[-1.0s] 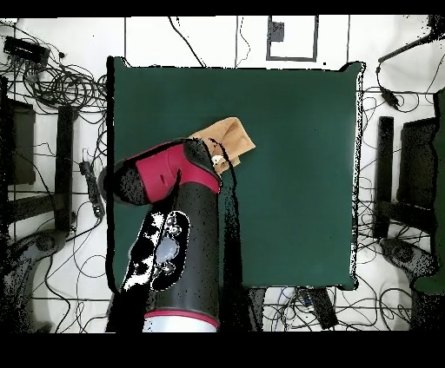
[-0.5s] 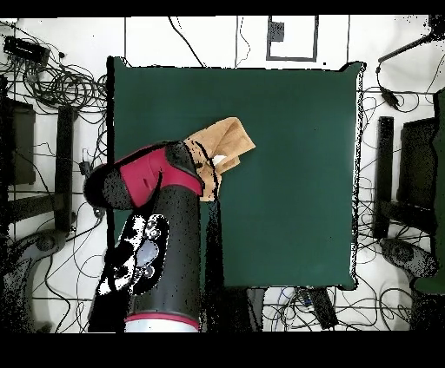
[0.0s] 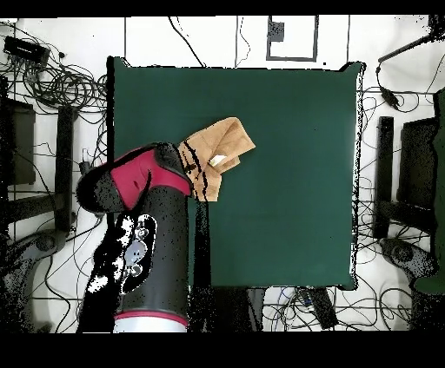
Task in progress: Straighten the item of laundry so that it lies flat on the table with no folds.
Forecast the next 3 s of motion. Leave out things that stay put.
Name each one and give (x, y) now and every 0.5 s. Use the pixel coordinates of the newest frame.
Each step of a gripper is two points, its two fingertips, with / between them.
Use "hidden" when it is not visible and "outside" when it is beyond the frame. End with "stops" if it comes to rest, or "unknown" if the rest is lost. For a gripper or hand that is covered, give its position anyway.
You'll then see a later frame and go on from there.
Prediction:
gripper: (180, 169)/(193, 167) (178, 174)/(190, 171) (179, 178)/(191, 175) (180, 178)/(192, 175) (186, 176)/(197, 172) (188, 170)/(199, 167) (196, 171)/(207, 167)

